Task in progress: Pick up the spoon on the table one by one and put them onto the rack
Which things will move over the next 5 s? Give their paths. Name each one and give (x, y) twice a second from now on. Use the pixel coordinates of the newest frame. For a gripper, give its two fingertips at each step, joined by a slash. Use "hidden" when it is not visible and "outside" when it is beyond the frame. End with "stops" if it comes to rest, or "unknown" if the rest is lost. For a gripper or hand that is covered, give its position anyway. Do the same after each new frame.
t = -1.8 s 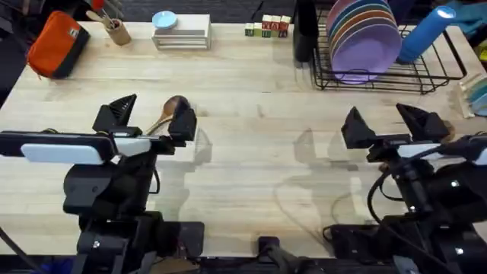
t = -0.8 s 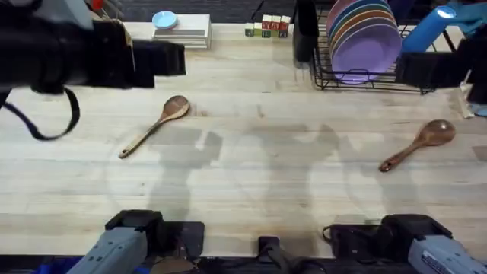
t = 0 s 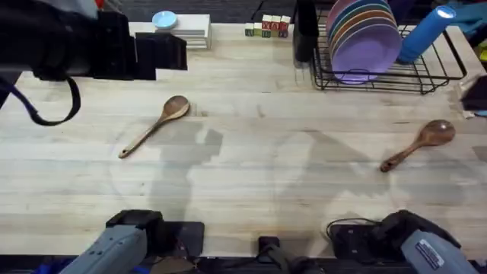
dark wooden spoon: (418, 145) (418, 145) (418, 145) (418, 145) (418, 145) (418, 145) (418, 145) (418, 145) (419, 147) (427, 143) (456, 123)
robot's right gripper: (474, 101)/outside outside outside (461, 107)/outside (441, 117)/(476, 150) (423, 126)/(453, 156) (405, 134)/(434, 160) (404, 138)/(425, 154) (417, 147)/(418, 147) (419, 149)/(419, 149) (467, 121)/(468, 121)

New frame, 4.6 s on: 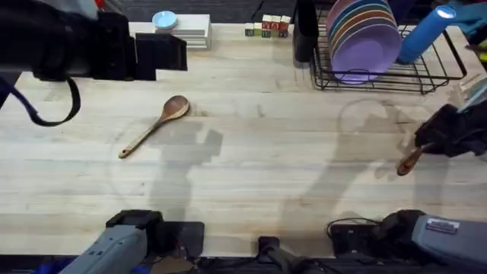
dark wooden spoon: (428, 142) (463, 119) (410, 46) (367, 2) (340, 2) hidden (310, 4) hidden hidden hidden hidden
robot's right gripper: (424, 146)/(425, 146) (476, 108)/(476, 109) outside outside outside outside outside outside outside outside outside

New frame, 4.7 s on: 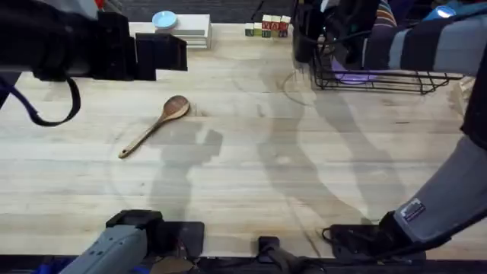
robot's left gripper: (123, 59)/(174, 60) (123, 59)/(174, 60) (123, 59)/(174, 60) (123, 59)/(174, 60) (116, 60)/(169, 71) (115, 64)/(163, 91) (112, 66)/(159, 95) (123, 87)/(161, 112) (130, 97)/(162, 119) (135, 101)/(165, 121) (138, 108)/(167, 124)
robot's right gripper: (308, 3)/(319, 2) outside (333, 28)/(377, 20) (368, 46)/(422, 36) (372, 46)/(427, 36) (366, 49)/(420, 40) stops

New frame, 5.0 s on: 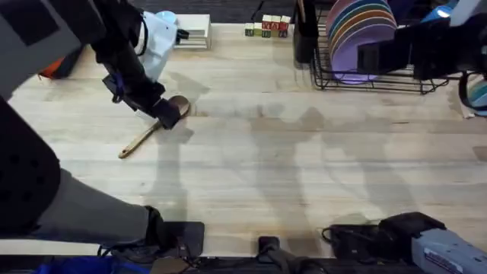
light-handled wooden spoon: (156, 126) (156, 126) (156, 126) (156, 126) (156, 126) (156, 126) (157, 126) (158, 128) (158, 125) (169, 102) (205, 58)
robot's left gripper: (138, 108)/(167, 124) (146, 114)/(172, 130) (148, 114)/(174, 131) (148, 117)/(174, 132) (148, 120)/(174, 133) (148, 120)/(174, 133) (158, 125)/(163, 127) (160, 125)/(160, 125) (162, 131)/(162, 131) (166, 105)/(166, 105) (208, 53)/(208, 53)

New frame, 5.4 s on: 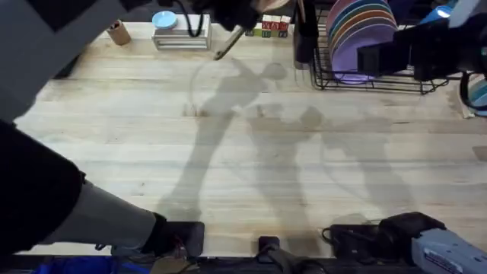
light-handled wooden spoon: (250, 23) (266, 2) (300, 2) (314, 3) (320, 4) (322, 5) (323, 7) (323, 9) (327, 14) (328, 18) (328, 19)
robot's left gripper: (255, 16)/(255, 16) outside outside outside outside outside (325, 11)/(325, 11) (322, 17)/(323, 17) (310, 13)/(337, 22) (301, 24)/(328, 31) (269, 2)/(303, 3)

